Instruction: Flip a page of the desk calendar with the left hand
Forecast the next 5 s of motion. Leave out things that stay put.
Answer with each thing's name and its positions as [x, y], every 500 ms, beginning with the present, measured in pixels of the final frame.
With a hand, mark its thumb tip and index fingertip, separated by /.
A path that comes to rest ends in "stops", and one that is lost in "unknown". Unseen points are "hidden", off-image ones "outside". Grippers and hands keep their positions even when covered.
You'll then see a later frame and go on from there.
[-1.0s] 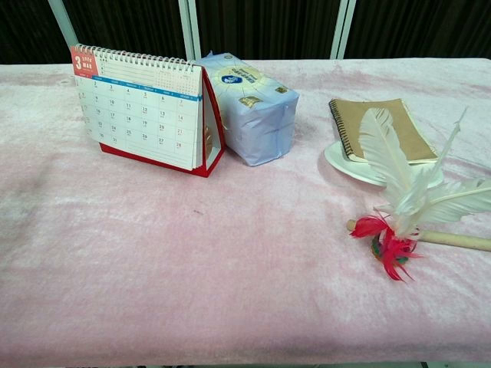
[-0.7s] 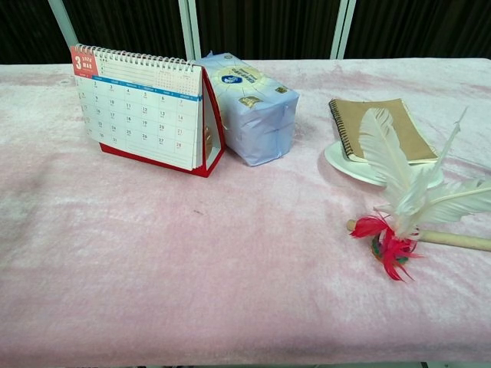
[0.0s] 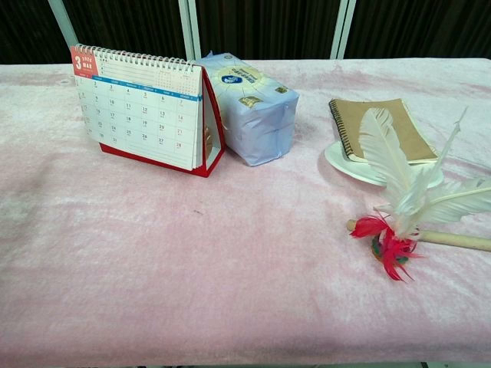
March calendar page: [137, 107] [137, 107] [137, 107] [137, 107] [137, 108] [135, 108] [133, 106] [130, 95] [129, 78] [149, 28] [163, 53]
left robot hand: outside [1, 181]/[4, 118] [58, 176]/[54, 126] [81, 181]/[75, 133] [93, 183]/[88, 135] [101, 184]/[98, 135] [108, 183]/[106, 132] [110, 182]/[111, 131] [106, 171]/[114, 124] [130, 119]/[146, 59] [133, 88]/[162, 9]

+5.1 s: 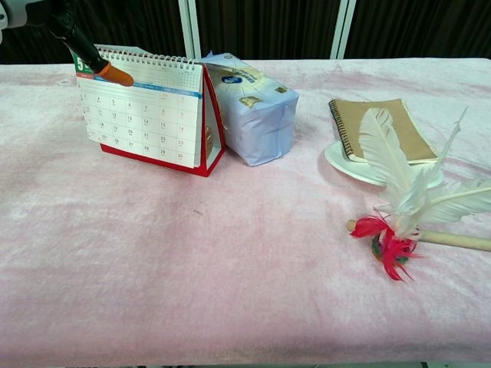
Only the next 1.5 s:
left robot hand: [133, 83]/[163, 0] [106, 98]/[136, 16] [88, 93]/[118, 17] [76, 77]/[103, 3]

